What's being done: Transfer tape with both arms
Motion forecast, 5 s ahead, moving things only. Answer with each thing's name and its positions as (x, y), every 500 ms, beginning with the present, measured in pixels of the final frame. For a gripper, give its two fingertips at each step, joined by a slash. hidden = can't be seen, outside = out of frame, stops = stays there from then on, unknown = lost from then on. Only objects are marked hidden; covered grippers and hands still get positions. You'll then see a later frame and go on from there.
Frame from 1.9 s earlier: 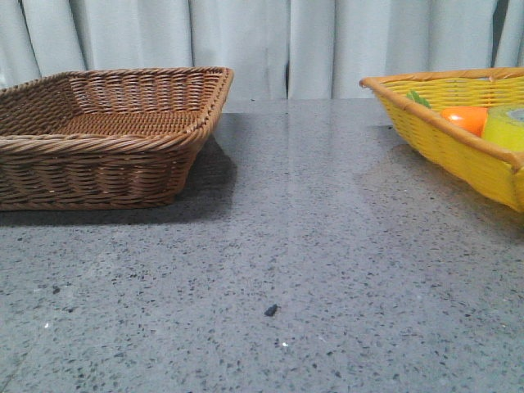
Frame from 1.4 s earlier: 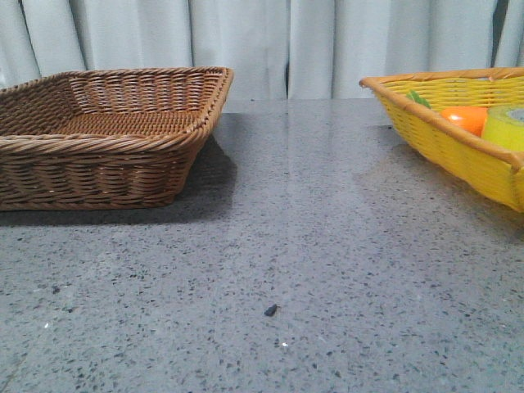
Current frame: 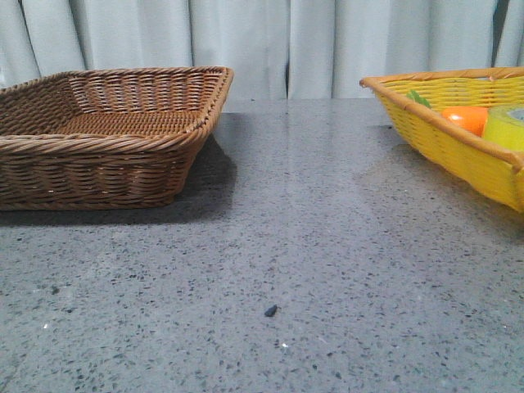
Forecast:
yellow tape roll: (522, 138) (522, 138) (522, 138) (522, 138) (522, 138) (522, 105) (475, 66) (365, 95) (336, 165) (323, 200) (323, 200)
right gripper: outside outside outside outside (503, 151)/(522, 147) (501, 107)/(522, 103) (438, 54)/(464, 49) (288, 90)/(318, 84) (267, 145)/(302, 138) (261, 143)/(303, 138) outside

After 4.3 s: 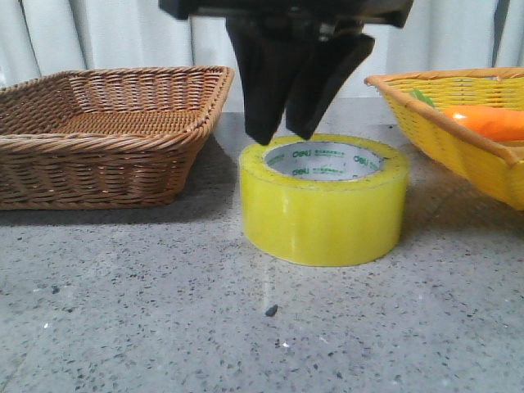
yellow tape roll: (323, 200) (323, 200) (323, 200) (319, 199) (307, 181) (258, 72) (151, 53) (97, 106) (104, 125) (107, 136) (107, 136)
left gripper: outside outside outside (389, 189)/(357, 172) (374, 204)/(344, 186) (322, 83)/(294, 72) (210, 61)/(186, 50) (154, 113)/(131, 100) outside outside outside

